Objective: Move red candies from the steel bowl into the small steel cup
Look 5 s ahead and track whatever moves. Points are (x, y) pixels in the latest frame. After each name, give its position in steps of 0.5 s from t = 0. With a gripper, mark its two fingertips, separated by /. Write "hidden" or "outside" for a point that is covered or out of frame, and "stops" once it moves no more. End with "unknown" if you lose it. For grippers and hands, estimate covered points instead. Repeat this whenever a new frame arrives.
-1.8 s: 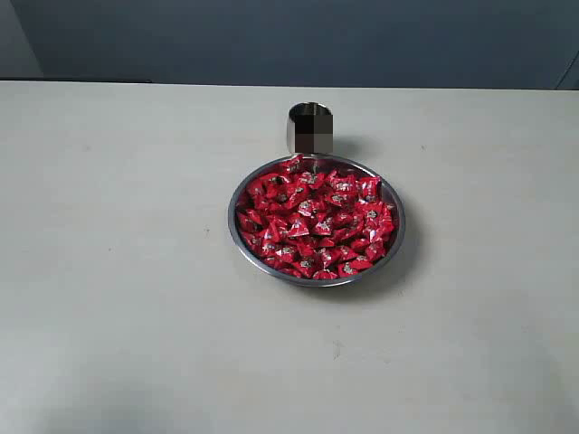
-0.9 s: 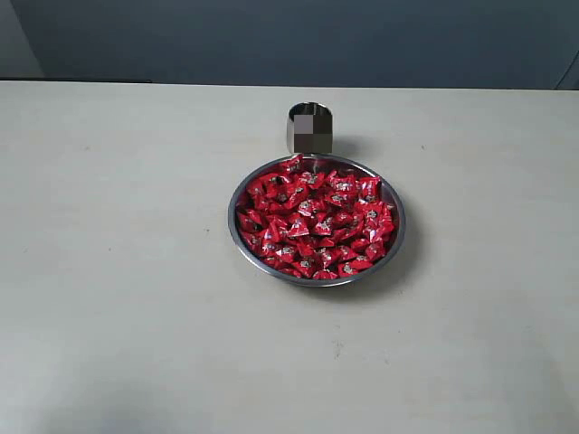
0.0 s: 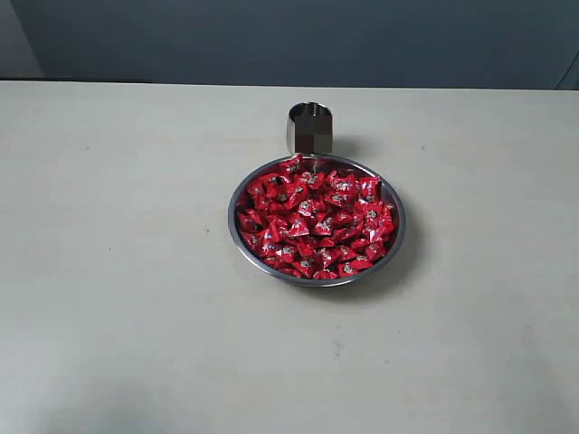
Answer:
red wrapped candy: (310, 208) (310, 208) (310, 208) (310, 208) (310, 208) (310, 208) (310, 208) hidden hidden (298, 195) (306, 122)
robot's right gripper: outside outside outside outside outside (441, 217)/(472, 207) (297, 220)/(325, 208) (279, 238)/(302, 226) (300, 228)/(301, 228) (297, 189)/(297, 189) (301, 110)/(301, 110)

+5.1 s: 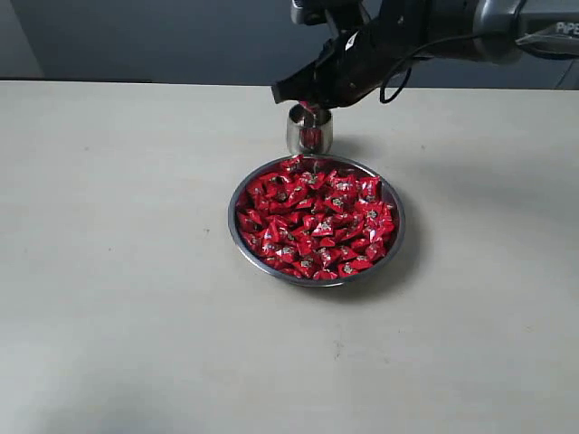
red wrapped candy: (297, 193) (297, 193) (297, 193) (297, 193) (296, 192) (295, 184) (293, 175) (299, 147) (305, 118) stops
robot's right gripper: (306, 102)/(306, 102) (295, 107)/(305, 105) (300, 93)/(323, 89) (275, 169)/(297, 158) (283, 188)/(303, 175) (291, 207)/(304, 198) (303, 176)/(304, 176) (300, 109)/(301, 109) (316, 115)/(317, 115) (305, 110)/(325, 105) (301, 129)/(322, 121)

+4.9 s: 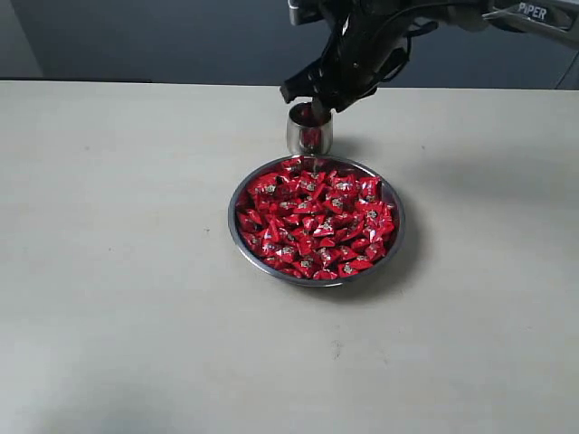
red wrapped candy: (310, 184) (311, 185) (309, 187) (304, 165) (307, 116) (310, 93) hidden hidden hidden hidden hidden
red wrapped candy: (265, 185) (265, 185) (265, 185) (265, 185) (265, 185) (265, 185) (265, 185) (265, 185) (265, 187) (261, 189) (270, 155)
robot's right gripper: (309, 116)/(330, 109) (285, 175)/(303, 163) (291, 192)/(307, 179) (304, 168)/(305, 167) (290, 105)/(291, 104) (308, 99)/(309, 99) (297, 107)/(322, 99) (254, 153)/(278, 143) (249, 188)/(281, 174) (265, 190)/(267, 189) (267, 167)/(267, 167)

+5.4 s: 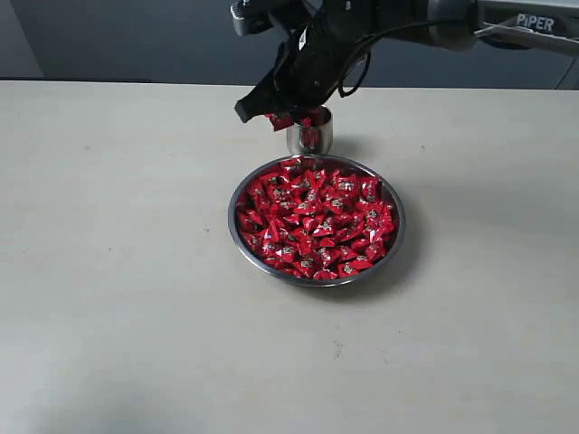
red wrapped candy: (280, 120) (315, 93) (308, 113) hidden hidden hidden (308, 118) (308, 118) (308, 118) hidden hidden
red wrapped candy: (291, 166) (291, 166) (291, 166) (291, 166) (289, 170) (288, 152) (289, 106) (298, 105) (306, 114) hidden (306, 116)
robot's right gripper: (276, 113)/(276, 113) (310, 88)/(310, 88) (299, 108)/(322, 104) (291, 139)/(314, 131) (270, 175)/(297, 165) (288, 171)/(288, 170) (285, 107)/(286, 107) (304, 103)/(305, 103) (301, 112)/(326, 109) (311, 146)/(336, 137) (320, 196)/(344, 184)

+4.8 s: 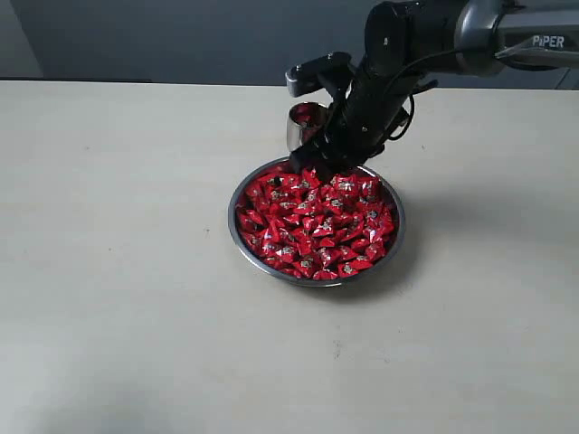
red wrapped candy: (336, 203) (333, 205) (329, 205) (320, 205) (318, 194) (312, 157) (302, 126) hidden hidden hidden hidden
robot's right gripper: (314, 180)/(338, 169) (327, 201)/(340, 194) (328, 206)/(341, 200) (318, 208)/(346, 195) (331, 205)/(332, 204) (320, 134)/(321, 134) (306, 111)/(307, 110) (293, 102)/(322, 95) (280, 174)/(307, 163) (291, 210)/(306, 204) (297, 180)/(298, 180)

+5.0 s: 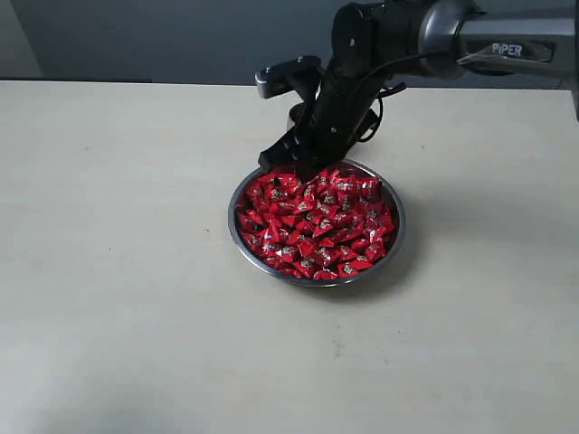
red wrapped candy: (316, 216) (316, 216) (309, 213) (309, 162) (313, 114) (315, 116) stops
robot's right gripper: (297, 180)/(298, 180) (296, 213)/(323, 201) (311, 216)/(311, 216) (307, 156)/(307, 156) (316, 108)/(317, 108) (304, 113)/(327, 109) (323, 146)/(346, 138) (335, 180)/(357, 171) (330, 190)/(352, 183) (340, 174)/(341, 174) (328, 187)/(356, 177)

